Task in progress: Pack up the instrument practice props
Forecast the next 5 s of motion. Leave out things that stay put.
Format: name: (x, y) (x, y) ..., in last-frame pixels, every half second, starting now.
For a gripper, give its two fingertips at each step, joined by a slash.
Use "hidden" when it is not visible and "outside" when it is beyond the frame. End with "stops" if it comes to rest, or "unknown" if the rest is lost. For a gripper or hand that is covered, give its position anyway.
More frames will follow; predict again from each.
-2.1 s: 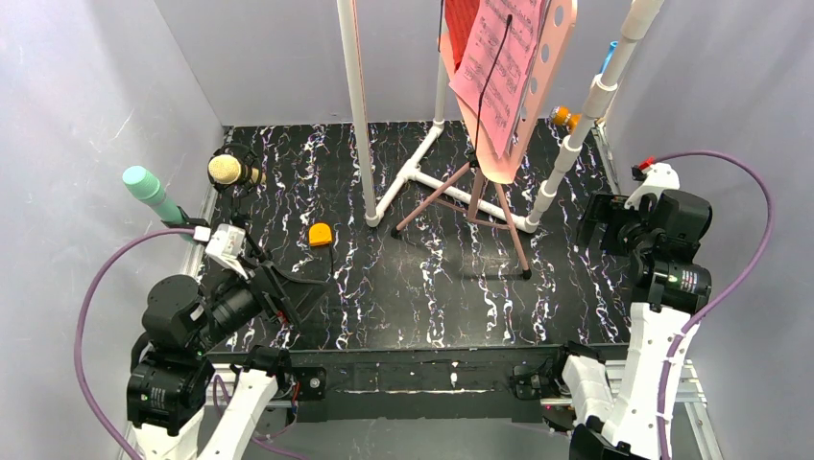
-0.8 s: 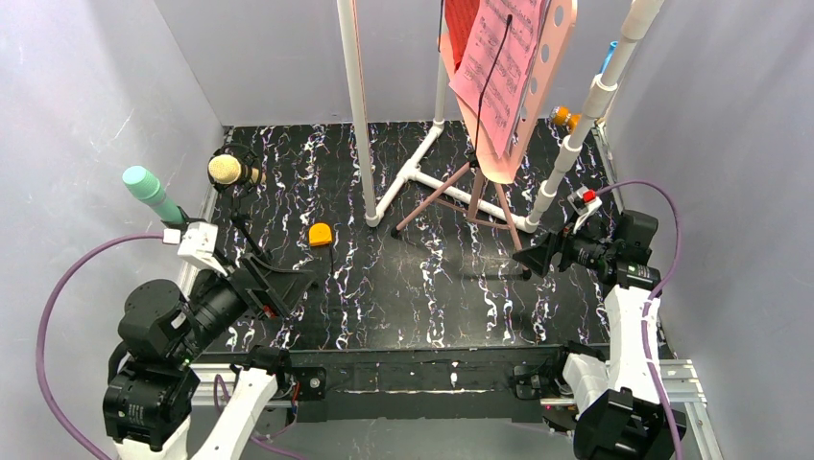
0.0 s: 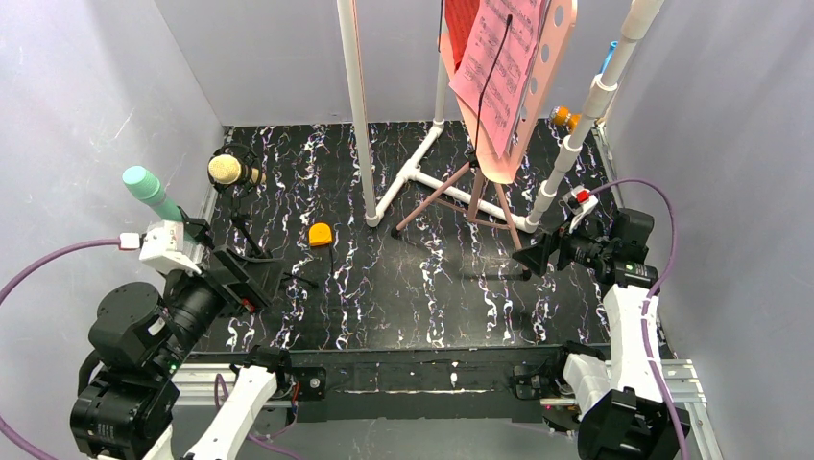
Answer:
cream microphone on black tripod: (253, 216) (253, 216) (253, 216) (254, 215) (256, 213) (283, 213) (320, 211) (372, 223) (412, 234) (433, 235) (440, 234)
robot's left gripper: (245, 260)/(284, 255) (243, 248)/(285, 237) (240, 244)/(284, 239) (240, 236)/(273, 232) (252, 219)/(253, 219) (281, 217)/(283, 217) (328, 217)/(329, 218) (392, 240)/(392, 241) (413, 238)/(414, 239) (429, 232)/(430, 234) (439, 232)/(440, 233)

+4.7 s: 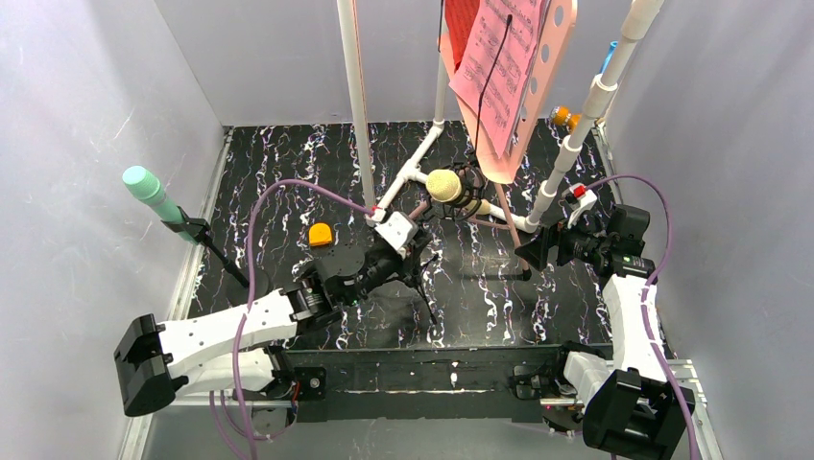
robot's left gripper: (430, 232)/(431, 233) (439, 232)/(441, 233) (439, 227)/(440, 228) (442, 233)/(443, 234) (425, 235)/(440, 245) (400, 249)/(426, 283) (409, 233)/(424, 266) (436, 247)/(439, 262) (439, 249)/(439, 250) (447, 253)/(448, 255) (439, 222)/(440, 223)

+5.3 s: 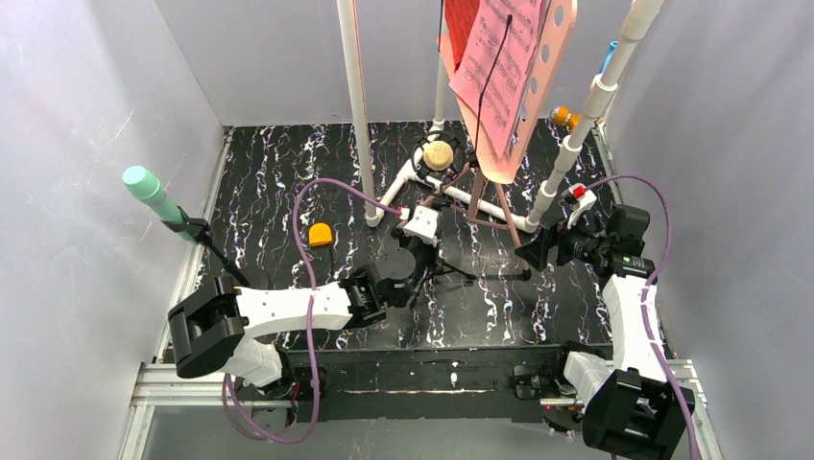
robot's left gripper: (440, 222)/(441, 223) (442, 222)/(446, 224) (427, 218)/(462, 233) (407, 246)/(431, 280) (420, 232)/(434, 269) (449, 235)/(453, 252) (453, 240)/(453, 241) (458, 250)/(459, 251) (458, 240)/(459, 241) (434, 238)/(462, 264) (400, 266)/(423, 298)
robot's right gripper: (516, 249)/(540, 235) (516, 249)/(540, 235) (516, 249)/(540, 235) (516, 249)/(540, 235) (516, 249)/(540, 235) (516, 249)/(540, 235) (516, 249)/(540, 235) (516, 249)/(540, 235) (515, 249)/(539, 235) (513, 254)/(534, 237) (506, 277)/(518, 247)

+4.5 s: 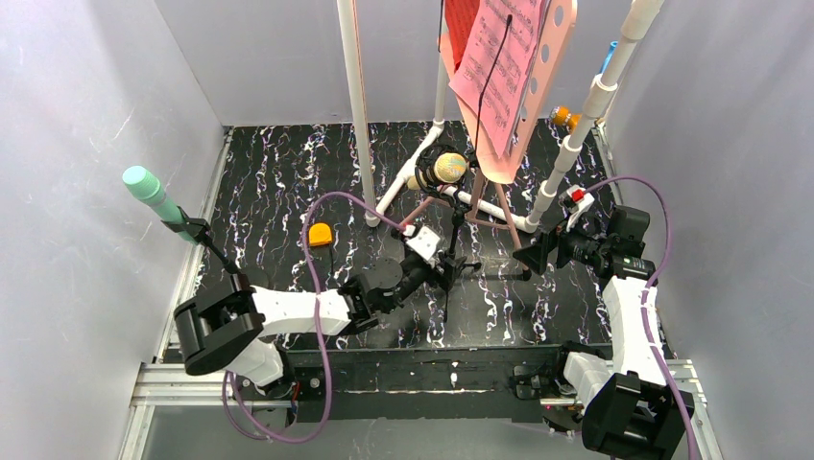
cream microphone on black tripod: (446, 217) (446, 217) (446, 217) (446, 217) (446, 220) (446, 222) (453, 223) (452, 229) (452, 229) (452, 225) (457, 230)
robot's left gripper: (441, 235)/(466, 255) (406, 261)/(431, 293) (394, 275)/(416, 306) (394, 279)/(416, 308) (392, 281)/(414, 310) (392, 282)/(413, 311) (392, 283)/(413, 311) (392, 284)/(414, 312) (393, 286)/(415, 313) (392, 285)/(414, 312) (399, 285)/(420, 313)
robot's right gripper: (514, 252)/(536, 236) (507, 273)/(521, 247) (495, 291)/(498, 255) (479, 284)/(476, 248) (458, 283)/(451, 250) (454, 279)/(447, 249) (458, 280)/(453, 248) (456, 280)/(450, 250) (447, 276)/(443, 255) (445, 265)/(444, 260) (456, 277)/(454, 271)

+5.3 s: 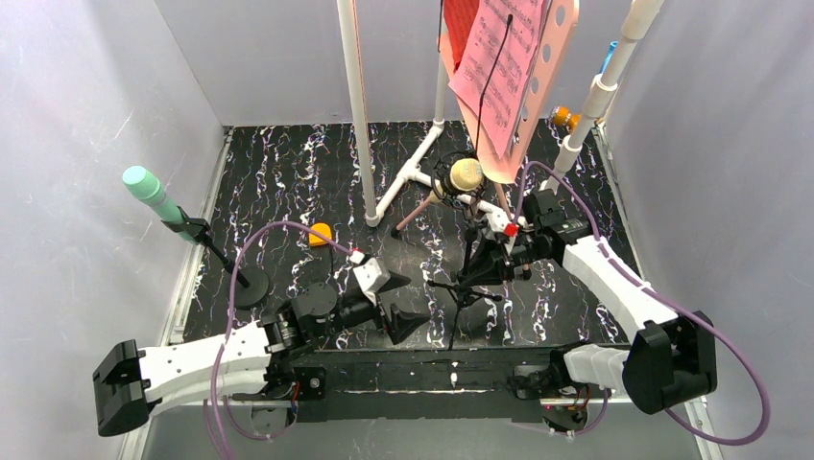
robot's left gripper: (413, 280)/(430, 315) (445, 271)/(458, 307) (455, 278)/(462, 300) (459, 283)/(462, 292) (458, 284)/(461, 289) (457, 284)/(459, 281) (428, 286)/(435, 271) (415, 277)/(433, 299) (442, 269)/(455, 300) (448, 267)/(458, 293) (460, 281)/(462, 288)

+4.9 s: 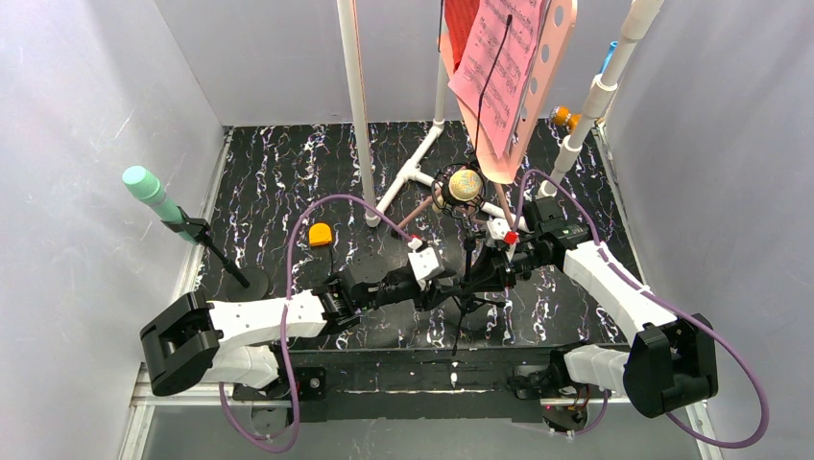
robot's left gripper: (458, 275)/(462, 287) (460, 280)/(464, 291) (460, 281)/(463, 289) (457, 279)/(460, 283) (454, 279)/(457, 280) (433, 269)/(447, 277) (440, 255)/(458, 284) (449, 260)/(464, 294) (448, 281)/(462, 316) (455, 270)/(472, 301) (459, 273)/(473, 296)

